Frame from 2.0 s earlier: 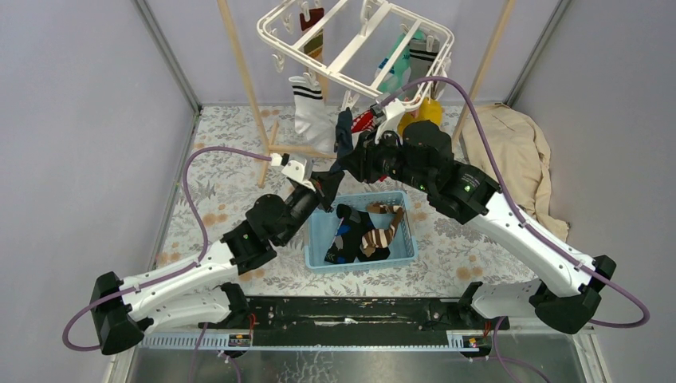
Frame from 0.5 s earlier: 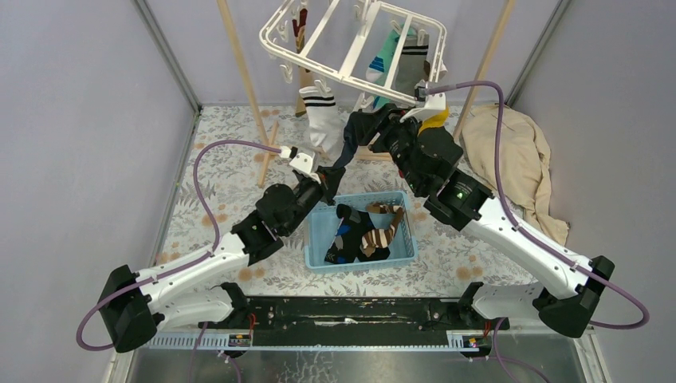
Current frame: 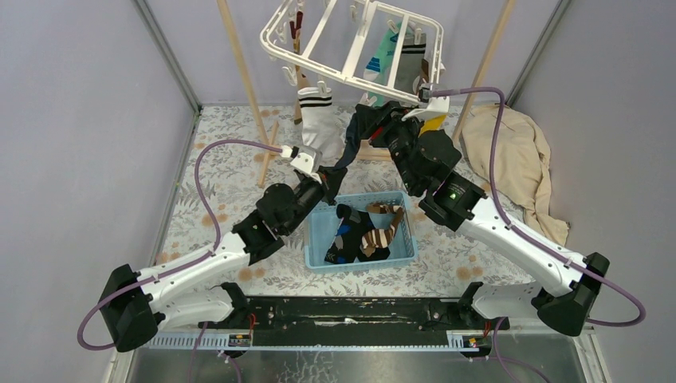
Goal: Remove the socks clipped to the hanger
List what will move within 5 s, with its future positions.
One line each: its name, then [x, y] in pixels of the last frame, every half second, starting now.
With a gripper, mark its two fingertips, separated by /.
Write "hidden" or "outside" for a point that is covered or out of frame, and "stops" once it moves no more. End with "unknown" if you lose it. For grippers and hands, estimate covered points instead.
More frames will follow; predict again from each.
white clip hanger: [353, 37] [354, 36] [354, 36] [354, 36] [355, 38] [358, 41] [364, 43] stops
navy sock: [350, 146] [352, 146] [353, 147] [339, 188] [336, 187] [337, 203] [335, 209] stops
red patterned sock: [389, 135] [389, 133] hidden [390, 131] [399, 133] [397, 129] [428, 127] [427, 115] [429, 118] [430, 123] [424, 127]
yellow sock: [431, 119] [431, 113] [432, 115] [434, 114] [430, 112] [434, 109] [443, 100] stops
robot's left gripper: [347, 168]/[347, 168] [348, 169]/[348, 169] [350, 170]/[350, 170] [350, 171]/[350, 171] [350, 173]/[350, 173] [350, 193]/[351, 193] [338, 206]/[362, 214] [340, 201]/[364, 211] stops
robot's right gripper: [359, 105]/[376, 106] [356, 103]/[372, 105] [365, 97]/[372, 98] [363, 97]/[374, 99] [367, 114]/[392, 116] [403, 146]/[427, 146] [417, 156]/[444, 157] [418, 132]/[448, 134] [440, 122]/[467, 127] [448, 112]/[465, 116] [434, 115]/[443, 114]

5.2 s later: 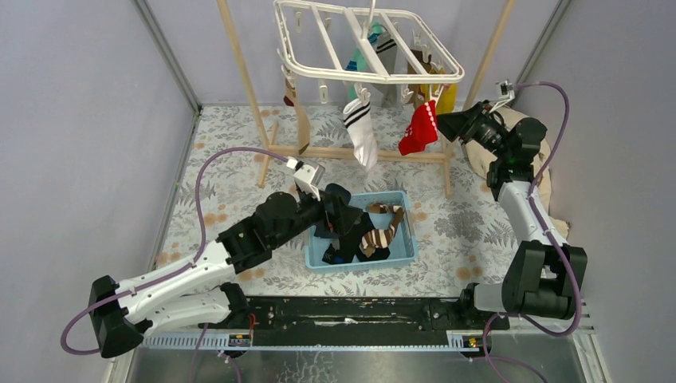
white clip hanger: [367, 43] [357, 40] [356, 43] [358, 45] [355, 44] stops
red patterned sock: [419, 129] [391, 139] [387, 147] [387, 151] [382, 152] stops
yellow sock: [444, 95] [432, 104] [427, 117] [411, 122] [419, 121] [425, 118] [428, 117] [423, 121] [423, 121] [419, 119] [427, 120]
robot's left gripper: [339, 198]/[363, 211] [343, 199]/[367, 212] [343, 192]/[368, 207] [353, 171]/[379, 189] [359, 156]/[385, 171] [373, 149]/[380, 154] [380, 153]/[380, 153] [378, 158]/[378, 158] [379, 158]/[379, 158] [379, 159]/[379, 159] [383, 162]/[383, 162]
robot's right gripper: [430, 118]/[436, 115] [403, 132]/[405, 129] [398, 140]/[399, 140] [398, 145]/[398, 144] [393, 148]/[393, 148] [391, 149]/[391, 148] [390, 149]/[394, 145] [399, 155]/[417, 154] [402, 170]/[421, 172] stops

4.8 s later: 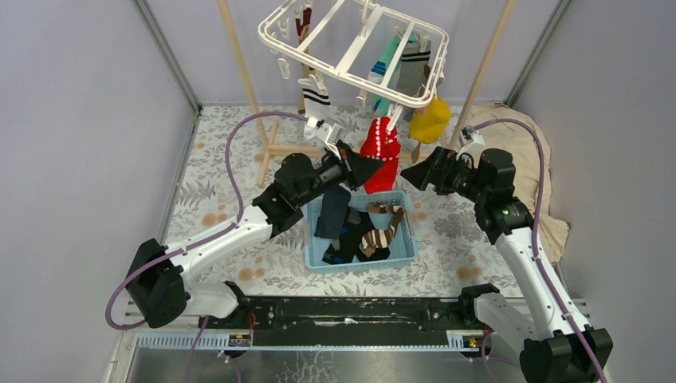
robot's left gripper: [382, 161]/[383, 161] [383, 162]/[383, 162] [384, 164]/[385, 164] [385, 159]/[385, 160] [384, 164]/[384, 164] [383, 169]/[383, 168] [381, 171]/[383, 171] [370, 170]/[376, 170] [353, 163]/[364, 166] [363, 167]/[375, 172] [370, 162]/[372, 164]
robot's right gripper: [402, 172]/[422, 174] [402, 174]/[421, 177] [402, 174]/[421, 177] [403, 174]/[423, 176] [406, 169]/[423, 165] [397, 150]/[407, 145] [385, 160]/[388, 156] [386, 157]/[386, 157] [387, 151]/[387, 151] [380, 144]/[380, 144] [377, 143]/[377, 143]

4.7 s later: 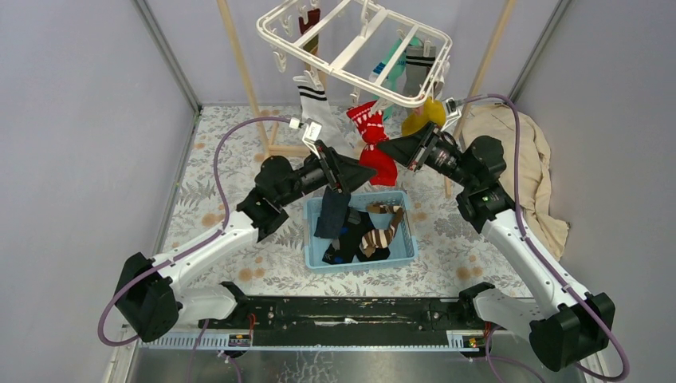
robot's right gripper: [378, 143]/[378, 143] [377, 143]/[377, 143] [383, 146]/[398, 145] [399, 141]/[421, 142] [404, 119]/[420, 122] [394, 109]/[413, 112] [397, 105]/[415, 109] [398, 104]/[415, 108] [401, 100]/[418, 103] [402, 98]/[416, 101] [407, 99]/[414, 100]

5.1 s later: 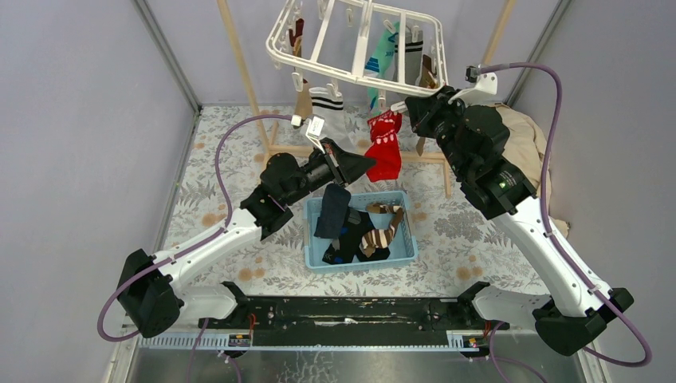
white clip hanger: [357, 39] [357, 40] [358, 41] [359, 41] [363, 43] [368, 44] [372, 44] [373, 44] [371, 45] [367, 46] [364, 45]
red patterned sock: [384, 146] [374, 170] [364, 193] [355, 214] [352, 218] [349, 223] [348, 228] [346, 237] [345, 246] [348, 243] [350, 240]
yellow sock: hidden hidden hidden [435, 110] [437, 106] [438, 101] [441, 97] [443, 95] [441, 99] [440, 104] [438, 108]
robot's left gripper: [376, 159]/[376, 159] [373, 167]/[373, 167] [364, 196]/[364, 196] [357, 214]/[359, 214] [337, 223]/[357, 226] [315, 214]/[336, 217] [306, 243]/[319, 242] [305, 252]/[317, 250] [309, 247]/[321, 245] [311, 220]/[334, 218] [313, 220]/[339, 219]
robot's right gripper: [410, 99]/[412, 99] [410, 99]/[411, 99] [399, 101]/[423, 106] [400, 157]/[426, 160] [388, 197]/[403, 198] [359, 211]/[372, 209] [337, 202]/[347, 200] [332, 218]/[340, 215] [324, 244]/[333, 240] [333, 222]/[360, 211] [356, 222]/[384, 212]

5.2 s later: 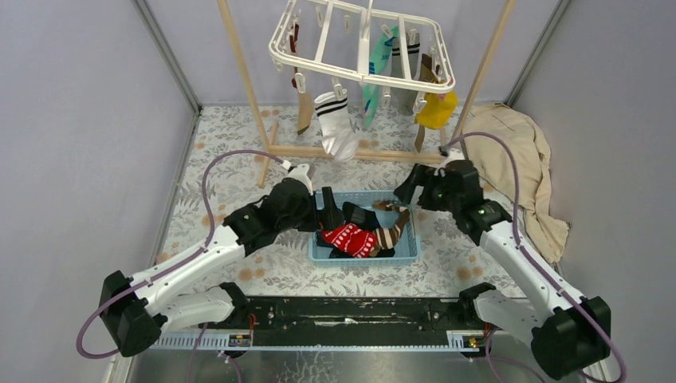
yellow sock: [436, 109] [440, 106] [441, 102] [439, 99] [432, 98] [428, 102] [416, 118] [389, 128] [362, 138] [358, 136] [357, 135]
robot's left gripper: [317, 219]/[343, 219] [323, 213]/[349, 215] [325, 219]/[349, 223] [322, 220]/[346, 224] [324, 221]/[348, 225] [328, 218]/[352, 221] [336, 200]/[360, 204] [339, 197]/[363, 200] [337, 181]/[362, 185] [339, 149]/[366, 155] [342, 147]/[370, 154]
robot's right gripper: [395, 191]/[419, 196] [419, 150]/[431, 161] [440, 121]/[447, 128] [454, 90]/[463, 100] [449, 86]/[451, 92] [449, 89]/[449, 90] [420, 107]/[420, 107] [382, 131]/[383, 130] [358, 145]/[359, 145] stops

